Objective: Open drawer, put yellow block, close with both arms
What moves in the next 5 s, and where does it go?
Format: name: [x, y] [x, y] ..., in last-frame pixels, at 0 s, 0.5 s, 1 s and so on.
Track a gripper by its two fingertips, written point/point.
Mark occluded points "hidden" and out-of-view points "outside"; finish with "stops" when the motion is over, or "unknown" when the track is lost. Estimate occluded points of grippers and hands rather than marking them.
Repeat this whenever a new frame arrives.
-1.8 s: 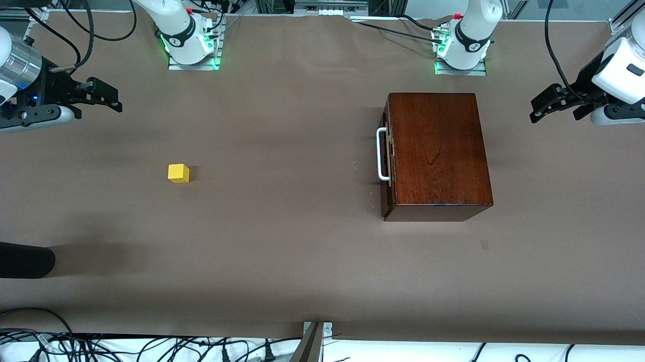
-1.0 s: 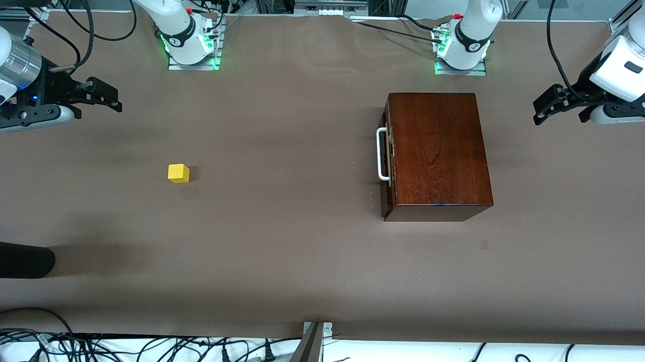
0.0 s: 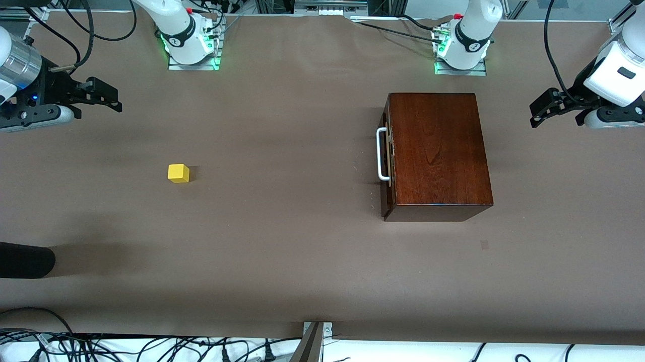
robot's left gripper: [534, 123]/[576, 121] [534, 123]/[576, 121] [532, 123]/[575, 121] [530, 124]/[572, 122] [489, 131]/[530, 132] [411, 129]/[449, 127] [361, 139]/[394, 135] [347, 143]/[377, 139] [350, 153]/[378, 150] [355, 157]/[383, 155] [351, 158]/[380, 155]
robot's right gripper: [82, 115]/[119, 109] [82, 115]/[119, 109] [81, 116]/[118, 110] [82, 123]/[120, 118] [80, 125]/[117, 121] [102, 143]/[137, 140] [127, 167]/[159, 164] [145, 181]/[175, 178] [153, 184]/[181, 182] [163, 181]/[189, 179] [163, 177]/[189, 175]

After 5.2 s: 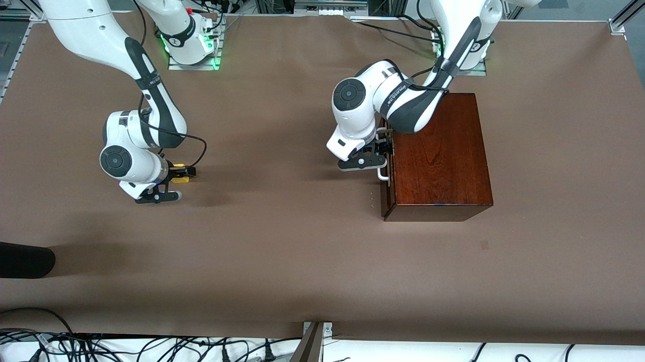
yellow block: [178, 173] [176, 174] [174, 175] [164, 169] [142, 156] [124, 143] [120, 138] [121, 137] [122, 138] [155, 135] [204, 130]
wooden drawer with white handle: [429, 157] [428, 157] [426, 157] [419, 157] [406, 157] [397, 157] [391, 157] stops
robot's left gripper: [351, 158]/[379, 155] [350, 157]/[378, 154] [350, 155]/[378, 152] [344, 150]/[372, 147] [328, 142]/[355, 139] [319, 141]/[346, 137] [313, 141]/[340, 138] [308, 141]/[335, 139] [320, 135]/[350, 132] [353, 125]/[387, 121] [421, 126]/[460, 123]
robot's right gripper: [164, 176]/[190, 174] [171, 175]/[186, 173] [169, 176]/[185, 175] [158, 174]/[175, 173] [134, 158]/[153, 157] [114, 143]/[135, 142] [111, 140]/[132, 139] [112, 138]/[134, 137] [114, 139]/[135, 138] [119, 138]/[140, 137] [169, 129]/[190, 129]

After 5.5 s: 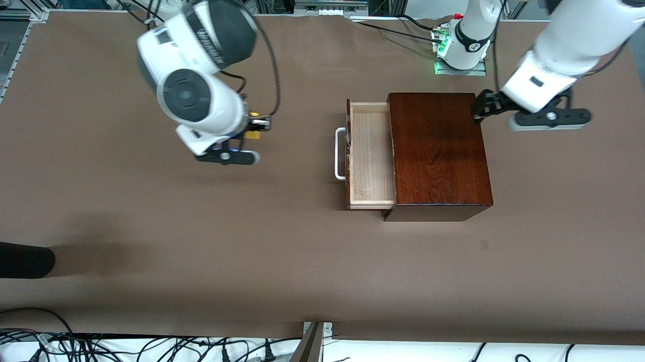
yellow block: [248, 126] [301, 123] [345, 122] [365, 123] [370, 125] [372, 127] [370, 131] stops
robot's left gripper: [479, 121]/[519, 119] [502, 115]/[541, 112] [516, 113]/[554, 109] [519, 113]/[557, 108] [519, 112]/[558, 108] [521, 109]/[560, 105] [521, 107]/[561, 103] stops
robot's right gripper: [240, 126]/[260, 128] [297, 125]/[316, 127] [338, 121]/[356, 123] [355, 125]/[372, 127] [362, 125]/[379, 127] [362, 127]/[378, 128] [357, 127]/[383, 128] [352, 128]/[381, 130] [322, 121]/[355, 127] [234, 119]/[272, 125] [129, 131]/[171, 134]

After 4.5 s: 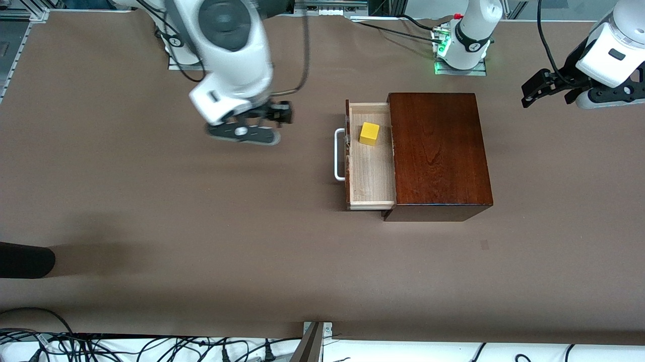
wooden drawer with white handle: [388, 157] [388, 157] [388, 157] [388, 157] [388, 157] [388, 157] [388, 157] [388, 157] [388, 157] [392, 158] [403, 158]
robot's left gripper: [525, 103]/[565, 99] [521, 104]/[562, 100] [464, 108]/[504, 102] [382, 111]/[415, 97] [331, 119]/[358, 101] [307, 134]/[330, 115] [305, 140]/[316, 130] [320, 146]/[320, 146] [327, 148]/[327, 147] [334, 150]/[334, 150] [346, 153]/[346, 153]
robot's right gripper: [242, 118]/[280, 124] [136, 130]/[177, 134] [87, 133]/[129, 136] [80, 136]/[120, 141] [78, 138]/[116, 139] [84, 126]/[120, 126] [91, 124]/[129, 123] [94, 127]/[131, 126] [92, 127]/[129, 127] [90, 128]/[126, 128] [88, 129]/[124, 129]

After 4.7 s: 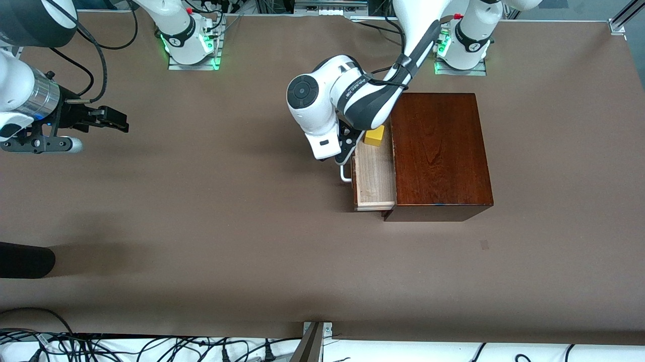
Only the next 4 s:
wooden drawer with white handle: [394, 158] [407, 157] [420, 157] [427, 157] stops
robot's left gripper: [335, 151]/[335, 150] [356, 156]/[357, 156] [374, 161]/[375, 161] [378, 155]/[379, 155] [418, 139]/[425, 134] [454, 137]/[487, 124] [502, 120]/[542, 113] [516, 110]/[556, 106] [524, 112]/[565, 108]

